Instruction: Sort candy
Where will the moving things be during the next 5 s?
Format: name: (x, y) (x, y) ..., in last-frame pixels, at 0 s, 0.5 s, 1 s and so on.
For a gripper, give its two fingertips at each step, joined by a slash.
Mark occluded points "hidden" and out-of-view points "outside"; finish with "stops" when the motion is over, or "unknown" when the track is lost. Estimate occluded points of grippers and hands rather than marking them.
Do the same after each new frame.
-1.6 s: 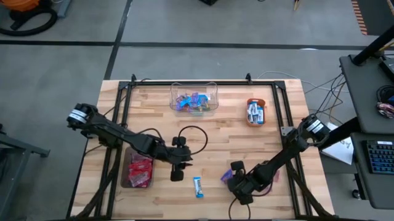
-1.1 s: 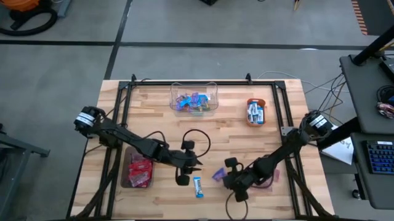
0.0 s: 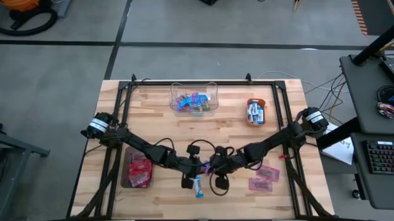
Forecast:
purple candy packet: (206, 167) (203, 159) (201, 152) (196, 117) (191, 100) (191, 104) stops
red candy packet: (268, 173) (268, 173) (268, 173) (268, 173) (268, 173) (268, 173) (268, 173) (268, 173) (268, 173) (268, 169) (239, 163)
robot's left gripper: (205, 168)/(204, 173) (204, 169)/(204, 170) (201, 155)/(201, 155) (196, 114)/(196, 114) (190, 98)/(190, 98) (187, 101)/(188, 104) (197, 125)/(198, 130) (195, 140)/(196, 146) (195, 141)/(196, 147) (196, 141)/(197, 147) (201, 150)/(201, 156)
robot's right gripper: (208, 172)/(208, 172) (206, 167)/(206, 167) (203, 153)/(204, 148) (206, 146)/(208, 137) (206, 147)/(208, 139) (207, 147)/(209, 140) (224, 163)/(227, 158) (259, 172)/(262, 166) (262, 175)/(264, 168) (260, 170)/(261, 169) (238, 164)/(238, 164)

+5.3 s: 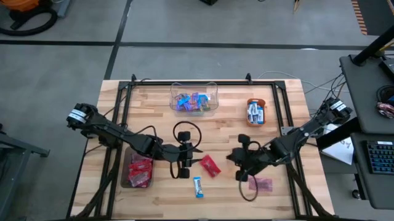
red candy packet: (210, 166) (209, 165) (209, 165) (210, 161) (210, 152) (205, 145) (205, 145) (206, 144) (200, 142) (150, 162) (138, 169)
robot's left gripper: (202, 153)/(202, 159) (195, 159)/(195, 165) (194, 162)/(194, 167) (192, 162)/(192, 167) (196, 166)/(195, 172) (195, 145)/(195, 151) (199, 142)/(199, 148) (206, 144)/(207, 146) (203, 143)/(203, 143) (157, 146)/(157, 146) (135, 156)/(135, 157)
robot's right gripper: (227, 158)/(227, 158) (211, 164)/(211, 162) (212, 175)/(215, 165) (212, 167)/(214, 163) (212, 160)/(212, 159) (209, 150)/(209, 150) (206, 148)/(206, 148) (206, 148)/(206, 148) (206, 151)/(208, 143) stops

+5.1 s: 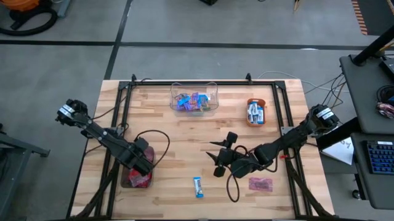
blue and white candy bar: (198, 187) (198, 187) (198, 187) hidden hidden hidden hidden hidden hidden hidden (247, 109)
robot's left gripper: (134, 156)/(135, 156) (134, 155)/(137, 158) (161, 161)/(161, 167) (163, 164)/(162, 169) (160, 158)/(159, 162) (160, 158)/(159, 162) (162, 152)/(162, 157) (162, 163)/(162, 168) (164, 173)/(164, 178) (165, 170)/(165, 175) (169, 164)/(169, 169)
robot's right gripper: (207, 151)/(210, 142) (205, 156)/(208, 148) (204, 170)/(207, 163) (207, 179)/(212, 173) (197, 186)/(202, 181) (196, 187)/(202, 182) (197, 186)/(201, 182) (201, 183)/(201, 183) (211, 163)/(211, 163) (221, 134)/(221, 134) (250, 104)/(250, 104)

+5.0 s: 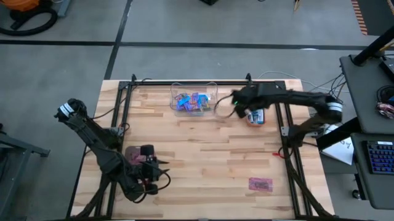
red candy packet: (260, 184) (260, 184) (260, 184) (260, 184) (260, 184) hidden hidden hidden hidden hidden (210, 191)
robot's left gripper: (169, 164)/(169, 169) (171, 159)/(172, 164) (173, 155)/(174, 159) (173, 154)/(174, 159) (174, 154)/(175, 159) (175, 154)/(176, 159) (176, 154)/(176, 159) (178, 161)/(178, 166) (185, 175)/(184, 179) (191, 179)/(189, 185) (197, 178)/(194, 187)
robot's right gripper: (250, 104)/(250, 104) (256, 105)/(257, 105) (249, 106)/(255, 105) (233, 135)/(236, 129) (248, 172)/(250, 165) (256, 189)/(257, 182) (258, 188)/(259, 181) (257, 185)/(257, 185) (240, 179)/(240, 179) (219, 184)/(219, 184) (211, 190)/(211, 190)

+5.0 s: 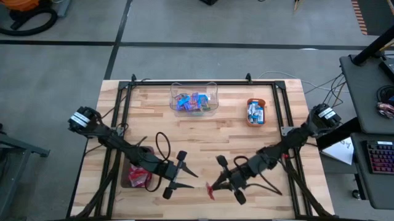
red candy packet: (210, 191) (209, 190) (206, 186) (194, 179) (161, 166) (142, 161) (142, 161) hidden hidden (140, 163) (140, 163)
robot's left gripper: (197, 178)/(194, 187) (209, 176)/(206, 187) (208, 185)/(206, 190) (199, 183)/(199, 183) (159, 169)/(159, 169) (140, 160)/(140, 160) (135, 160)/(137, 163) (162, 164)/(161, 166) (168, 144)/(168, 144) (162, 140)/(162, 140) (152, 139)/(152, 139)
robot's right gripper: (211, 190)/(211, 190) (210, 188)/(210, 188) (207, 182)/(207, 182) (207, 169)/(207, 167) (208, 162)/(208, 156) (208, 162)/(208, 156) (208, 163)/(208, 156) (207, 163)/(207, 158) (204, 151)/(203, 148) (224, 136)/(224, 134) (245, 131)/(244, 130)

